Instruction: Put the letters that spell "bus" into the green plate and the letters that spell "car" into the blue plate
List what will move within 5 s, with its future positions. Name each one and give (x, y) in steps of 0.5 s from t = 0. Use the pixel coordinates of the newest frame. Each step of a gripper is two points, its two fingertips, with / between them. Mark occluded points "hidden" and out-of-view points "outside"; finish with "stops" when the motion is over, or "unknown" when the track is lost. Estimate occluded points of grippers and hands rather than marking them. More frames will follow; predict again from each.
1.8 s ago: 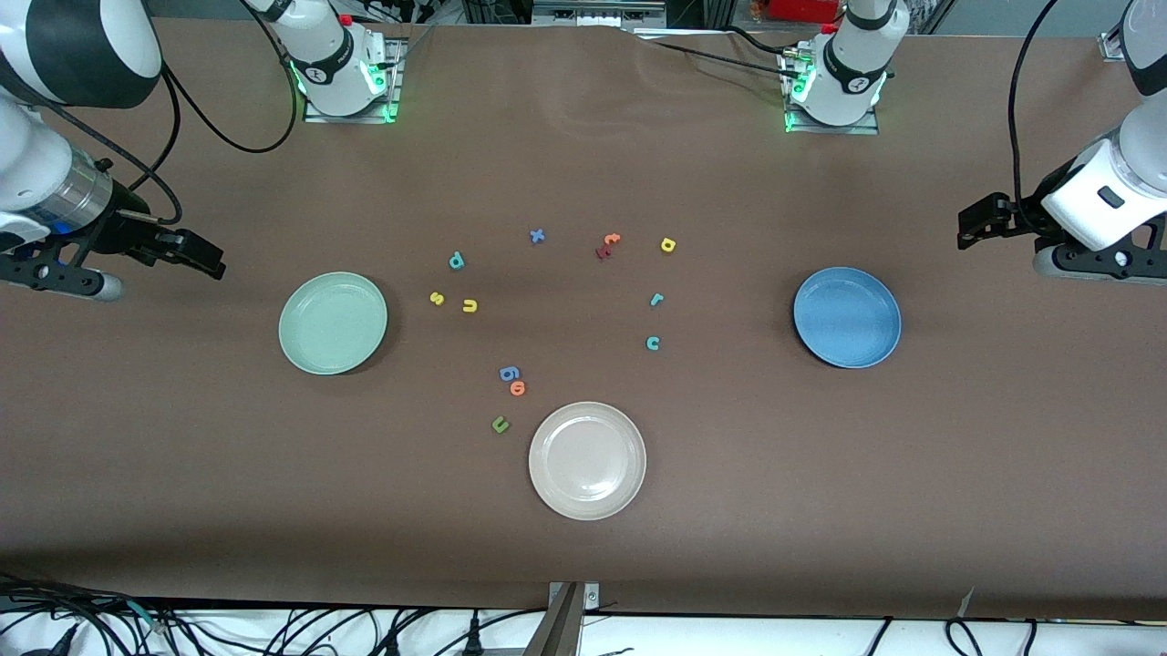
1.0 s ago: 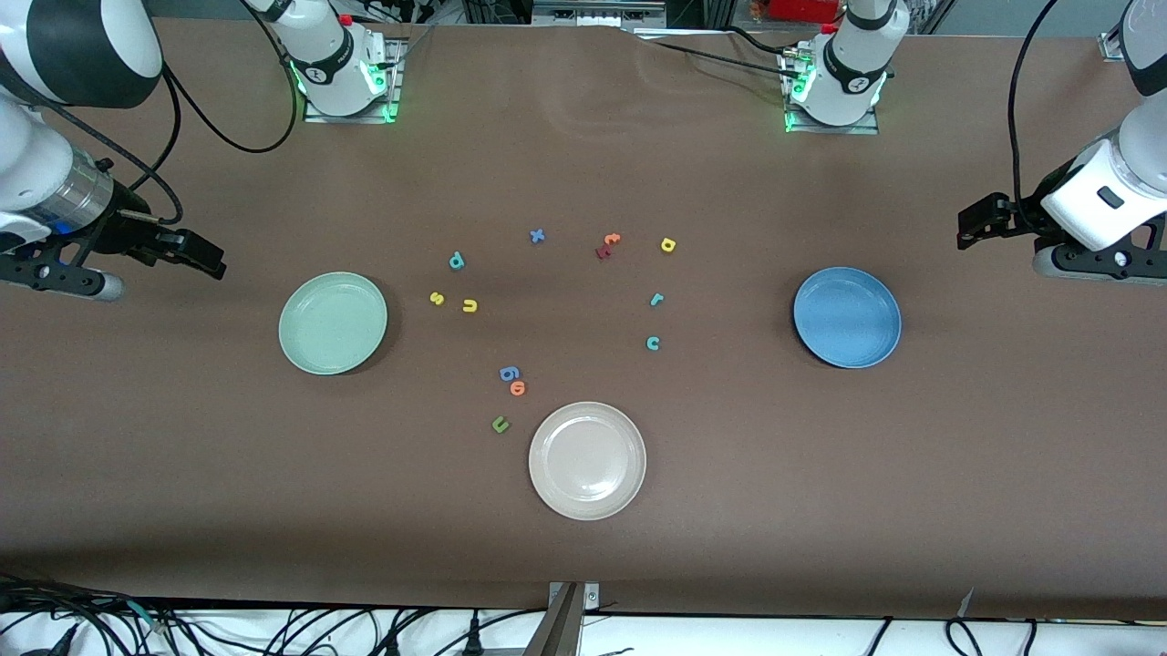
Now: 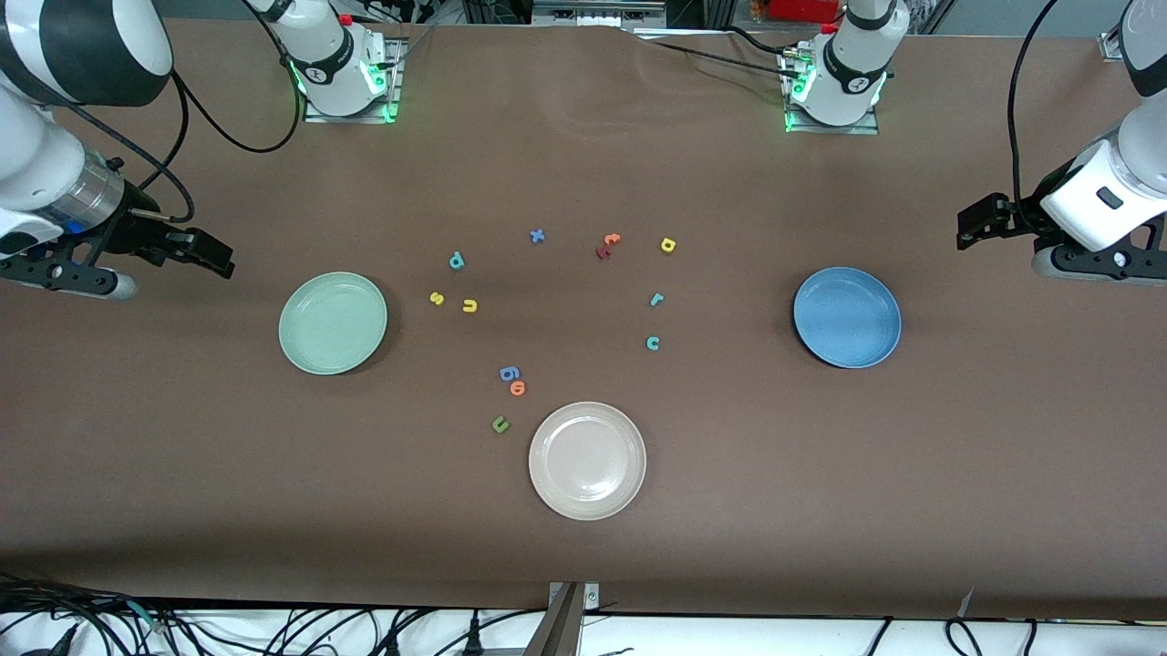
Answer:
robot's right gripper: (167, 262)/(229, 273) (169, 262)/(230, 273) (168, 262)/(230, 273) (168, 262)/(230, 273) (169, 263)/(231, 274) (171, 263)/(232, 274) (174, 256)/(234, 271) (178, 254)/(238, 270) (182, 254)/(242, 269) (217, 245)/(275, 266) (287, 235)/(342, 259)

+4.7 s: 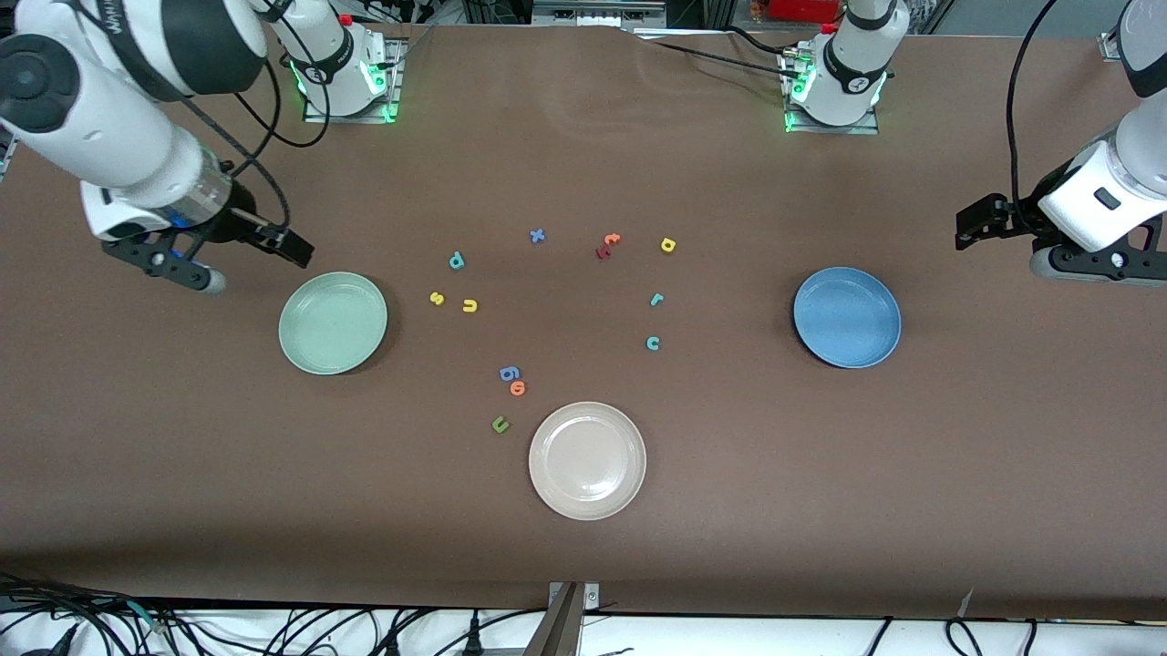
robot's left gripper: (959, 242)/(1030, 248) (958, 243)/(1029, 249) (923, 251)/(991, 260) (774, 305)/(832, 317) (641, 323)/(692, 334) (631, 338)/(679, 347) (625, 340)/(670, 347) (627, 336)/(664, 342) (633, 338)/(659, 342) stops
robot's right gripper: (247, 239)/(304, 262) (333, 241)/(383, 266) (397, 261)/(441, 280) (436, 288)/(477, 300) (450, 291)/(491, 301) (448, 301)/(489, 308) (457, 303)/(495, 311) (465, 310)/(482, 314) (464, 312)/(477, 315) (405, 311)/(420, 314) (309, 319)/(325, 320)

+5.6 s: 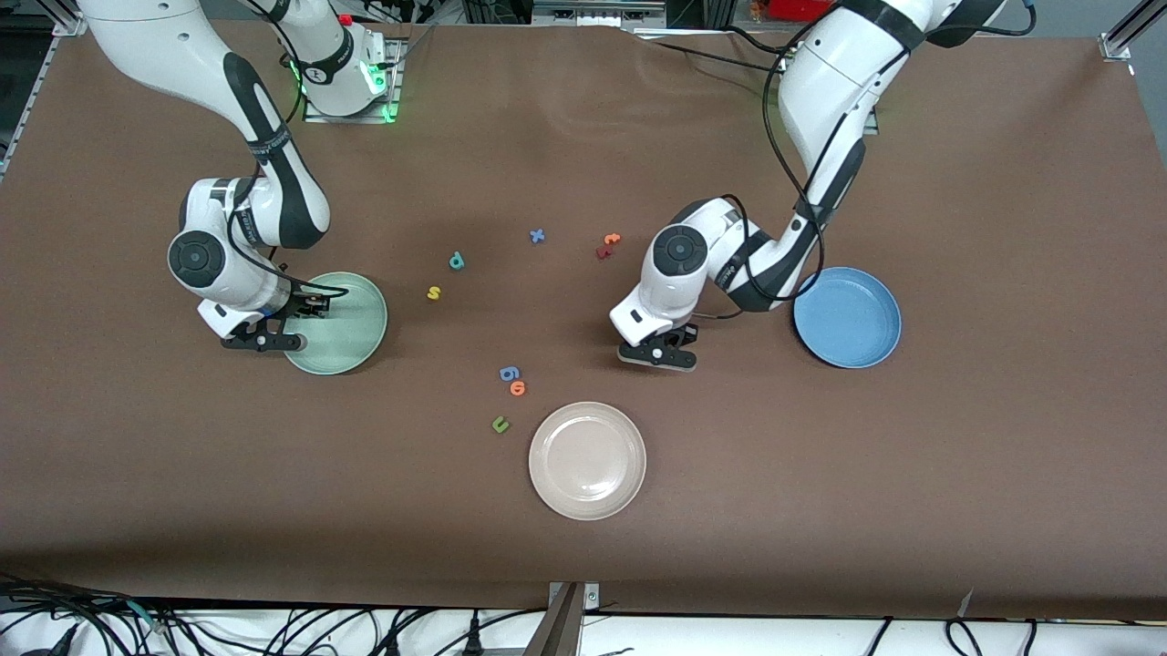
robot's left gripper: (645, 343)/(658, 345) (710, 352)/(723, 355) (776, 335)/(789, 340) (809, 330)/(821, 335) (818, 325)/(831, 330) (816, 320)/(851, 335) (740, 302)/(785, 321) (670, 270)/(714, 286) (648, 250)/(691, 263) (651, 243)/(691, 254) (651, 239)/(682, 249)
robot's right gripper: (301, 314)/(321, 314) (293, 306)/(340, 310) (364, 282)/(410, 295) (417, 283)/(458, 300) (424, 282)/(463, 300) (419, 285)/(454, 301) (424, 293)/(447, 303) (431, 297)/(440, 301) (394, 293)/(405, 297) (320, 306)/(332, 309) (325, 319)/(346, 323)

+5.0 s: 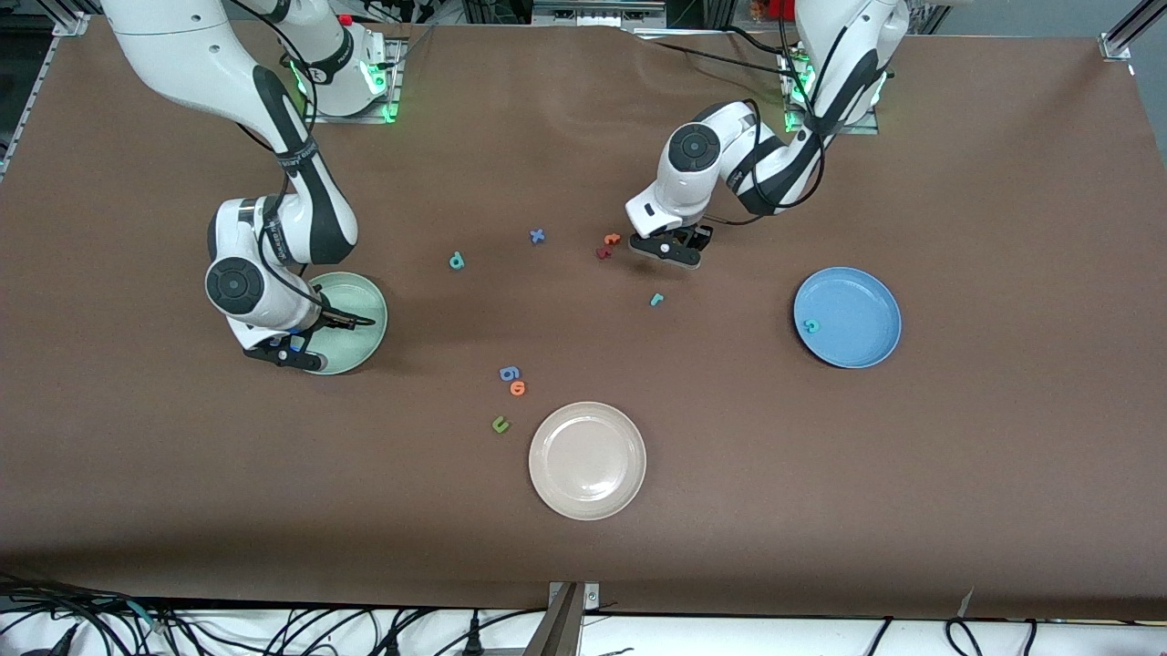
yellow letter a: hidden hidden hidden hidden (690, 255) hidden hidden (821, 330) stops
robot's left gripper: (650, 239)/(682, 248) (653, 239)/(680, 246) (657, 240)/(677, 246) (661, 242)/(674, 245) (681, 249)/(695, 252) (770, 293)/(784, 300) (833, 312)/(846, 320) (830, 319)/(861, 338) (766, 314)/(811, 334) (662, 300)/(708, 312) (642, 296)/(686, 304)
robot's right gripper: (324, 318)/(347, 323) (357, 279)/(400, 296) (436, 269)/(469, 294) (444, 261)/(472, 289) (452, 249)/(477, 278) (454, 252)/(475, 277) (452, 254)/(471, 277) stops

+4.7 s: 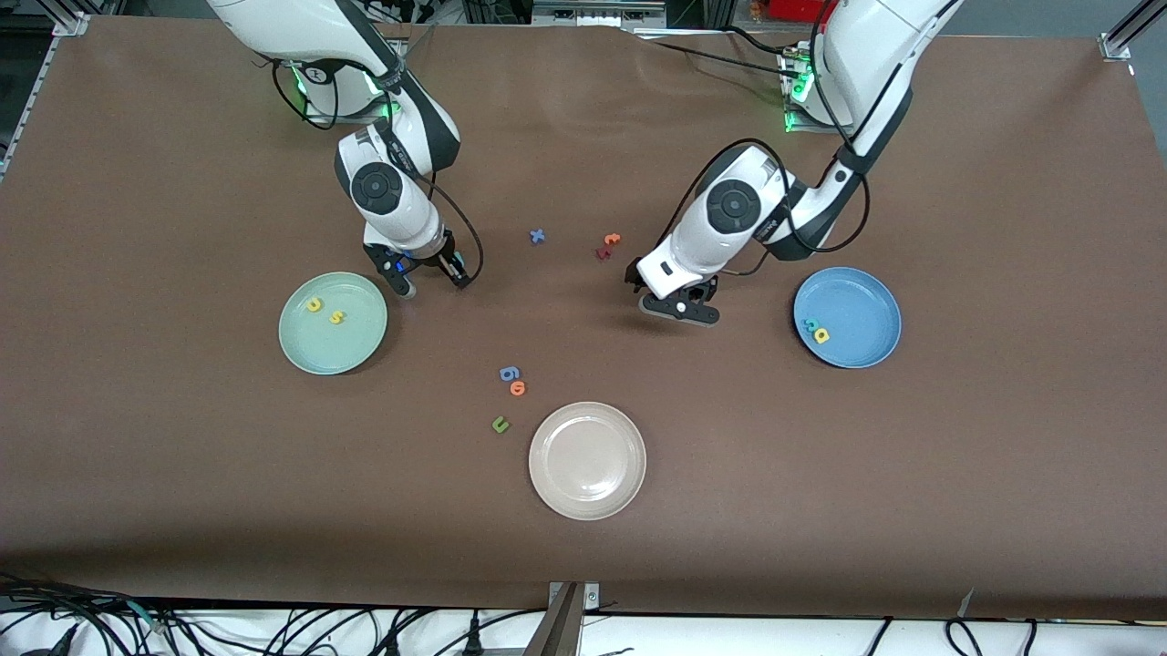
robot's left gripper: (637, 288)/(682, 298) (641, 299)/(683, 306) (635, 293)/(666, 298) (639, 295)/(661, 298) (644, 297)/(659, 300) (647, 298)/(658, 300) (648, 298)/(657, 300) (660, 306)/(670, 307) (739, 334)/(749, 338) (824, 341)/(833, 346) (849, 328)/(886, 349)
robot's right gripper: (448, 258)/(465, 280) (451, 261)/(463, 277) (454, 262)/(462, 272) (449, 260)/(457, 269) (372, 272)/(383, 282) (345, 293)/(356, 301) (333, 298)/(359, 317) (286, 296)/(330, 326) (207, 285)/(268, 299) (175, 286)/(241, 286) (153, 282)/(220, 279)

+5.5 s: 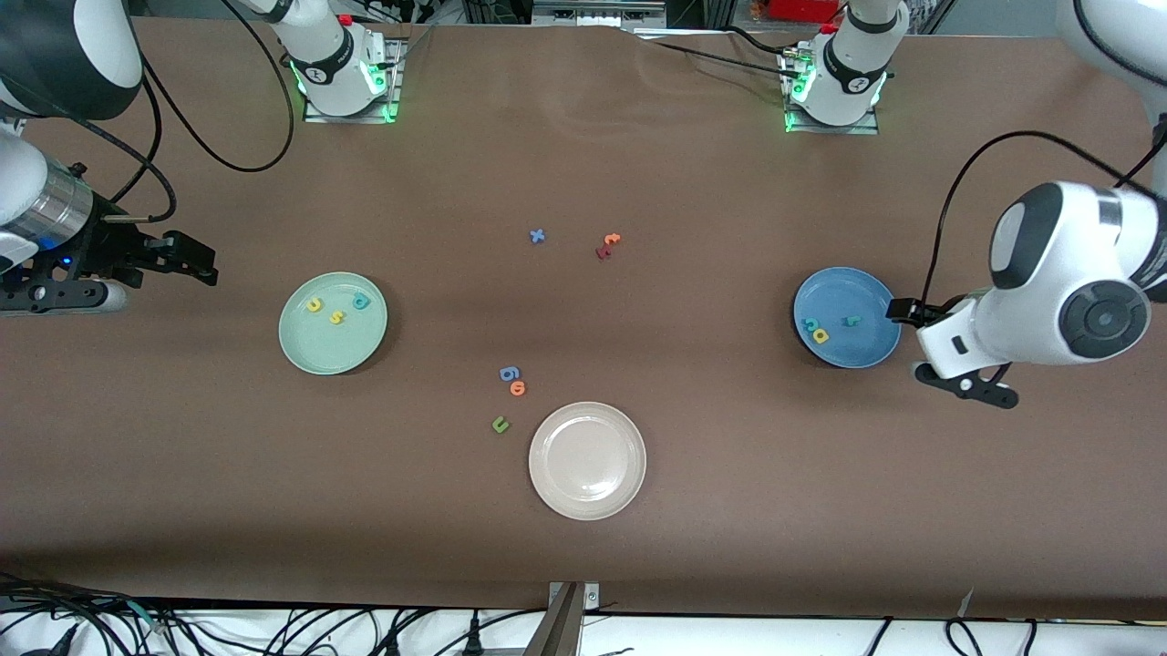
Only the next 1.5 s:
robot's left gripper: (898, 315)/(956, 332) (943, 283)/(1010, 295) (998, 245)/(1072, 251) (976, 245)/(1049, 242)
robot's right gripper: (145, 282)/(213, 280) (118, 283)/(187, 283) (116, 283)/(185, 283) (106, 284)/(177, 285)

